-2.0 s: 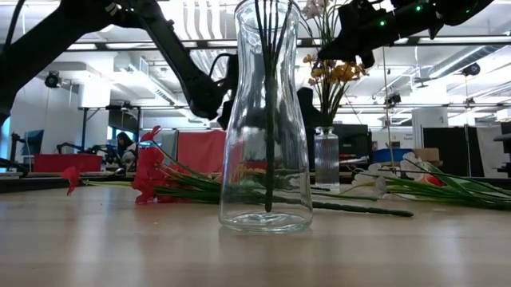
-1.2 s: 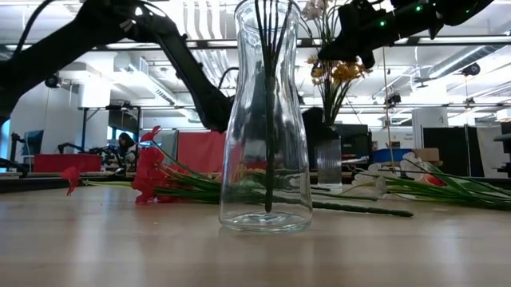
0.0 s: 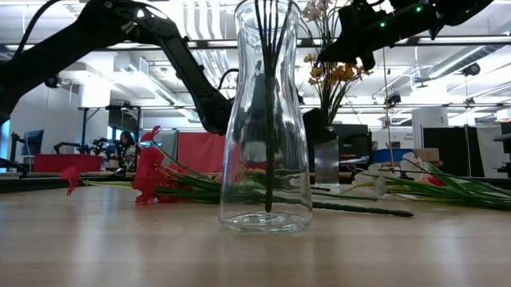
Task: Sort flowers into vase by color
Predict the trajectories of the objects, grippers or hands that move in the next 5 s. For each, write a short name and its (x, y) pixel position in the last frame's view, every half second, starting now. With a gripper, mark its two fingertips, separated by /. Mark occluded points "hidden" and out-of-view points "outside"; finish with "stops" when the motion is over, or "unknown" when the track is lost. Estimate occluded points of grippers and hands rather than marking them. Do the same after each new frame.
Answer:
white flower bunch: (322, 63) (323, 71) (322, 75) (318, 77) (317, 82) (317, 84) (316, 86) (314, 88) (314, 88) (315, 100) (315, 103)
orange flower bunch: (333, 108) (331, 109) (329, 110) (327, 111) (325, 111) stops
robot's right gripper: (320, 58)/(320, 58) (316, 72)/(316, 72) (319, 75)/(320, 76) (318, 68)/(321, 71) (317, 78)/(317, 78) (318, 76)/(319, 76) (311, 70)/(318, 73) (302, 83)/(308, 84) (312, 90)/(312, 90) (316, 104)/(316, 104) (318, 113)/(318, 113)

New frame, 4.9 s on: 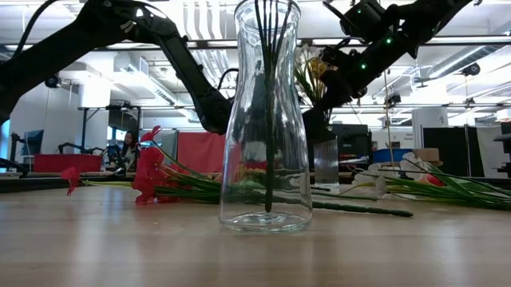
white flower bunch: (315, 103) (315, 103) (317, 101) (319, 100) (322, 98) stops
white flower bunch: (437, 185) (437, 185) (437, 185) (437, 185) (437, 185) (437, 185) (437, 185) (437, 185) (435, 185) (433, 185) (430, 154)
orange flower bunch: (323, 110) (323, 110) (324, 109) (326, 109) (331, 108) (335, 108) stops
robot's left gripper: (325, 144)/(337, 141) (325, 144)/(337, 141) (324, 146)/(337, 142) (323, 145)/(340, 139) (319, 140)/(337, 134) (298, 155)/(313, 148) (244, 145)/(256, 145) (209, 124)/(220, 119) (211, 73)/(219, 56) (223, 75)/(230, 58) (238, 81)/(244, 68)
robot's right gripper: (318, 111)/(318, 111) (319, 112)/(320, 111) (320, 89)/(327, 91) (329, 72)/(337, 77) (337, 68)/(345, 74) (357, 64)/(366, 74) (401, 61)/(413, 76) (432, 90)/(445, 102) (456, 155)/(478, 159) (461, 197)/(478, 194) (468, 185)/(469, 185)

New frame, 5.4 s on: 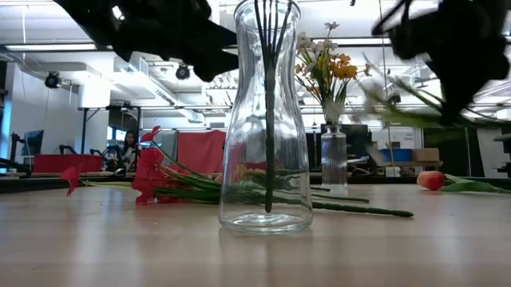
white flower bunch: (427, 112) (363, 28) (349, 10) (350, 10) (347, 4) (344, 14) (345, 24) (345, 26) (345, 31) (343, 39) (337, 49)
robot's left gripper: (248, 62)/(240, 41) (283, 79)/(284, 61) (314, 99)/(323, 86) (315, 130)/(329, 118) (320, 137)/(335, 126) (318, 130)/(335, 124) (326, 147)/(346, 138) (327, 142)/(348, 135) (326, 144)/(345, 138) stops
robot's right gripper: (448, 118)/(448, 118) (355, 16)/(355, 17) (347, 1)/(347, 1) (349, 4)/(350, 4) outside (342, 5)/(342, 6) (341, 22)/(341, 22) (341, 23)/(341, 23) (343, 32)/(343, 32) (344, 34)/(344, 34) (336, 46)/(336, 46)

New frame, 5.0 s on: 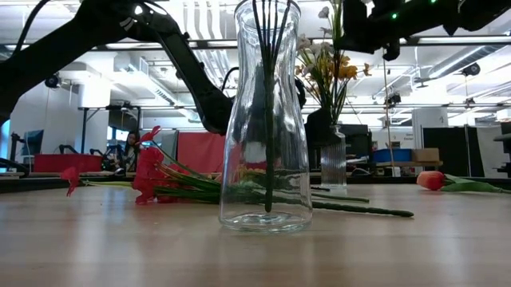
white flower bunch: (337, 49) (334, 56) (331, 61) (327, 72) (327, 77) (327, 76) (327, 83) (327, 89) (329, 95) stops
robot's right gripper: (336, 46)/(336, 46) (332, 55)/(333, 55) (329, 57)/(329, 57) (324, 71)/(324, 71) (323, 79)/(327, 79) (324, 70)/(328, 71) (328, 80)/(328, 80) (331, 89)/(331, 89) (335, 97)/(335, 97) stops

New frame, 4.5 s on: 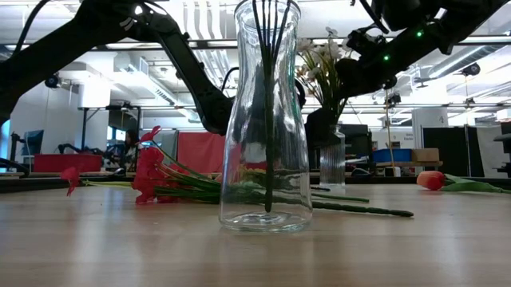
robot's left gripper: (328, 145)/(342, 141) (328, 145)/(342, 141) (328, 145)/(342, 141) (326, 146)/(344, 140) (323, 147)/(341, 140) (303, 146)/(319, 141) (257, 143)/(267, 138) (220, 124)/(228, 114) (196, 102)/(204, 85) (188, 86)/(193, 61) (189, 89)/(194, 65)
robot's right gripper: (336, 97)/(337, 97) (335, 97)/(337, 97) (334, 91)/(343, 93) (337, 88)/(349, 92) (350, 85)/(361, 93) (362, 91)/(371, 106) (370, 98)/(377, 115) (351, 116)/(357, 131) (299, 136)/(307, 145) (266, 160)/(279, 160) (261, 182)/(271, 180)

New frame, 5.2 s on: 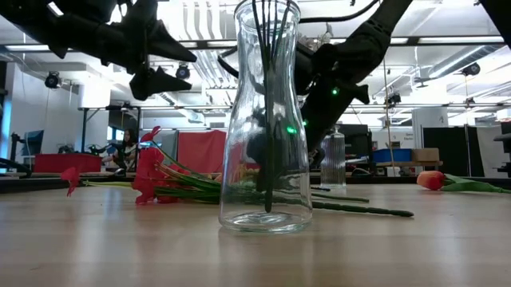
red flower bunch: (267, 186) (264, 179) hidden hidden hidden (263, 3) (263, 13) (263, 34) (262, 55) (262, 65) (262, 65)
robot's left gripper: (191, 87)/(195, 62) (194, 78)/(198, 53) (194, 78)/(199, 53) (200, 81)/(205, 56) (202, 69)/(205, 44) (202, 71)/(205, 44) (202, 71)/(205, 45) (202, 71)/(205, 45) (202, 71)/(205, 45) (201, 73)/(204, 46) (201, 76)/(203, 49)
robot's right gripper: (263, 189)/(270, 187) (264, 171)/(264, 171) (264, 53)/(264, 53) outside outside outside outside outside outside outside outside/(343, 34)

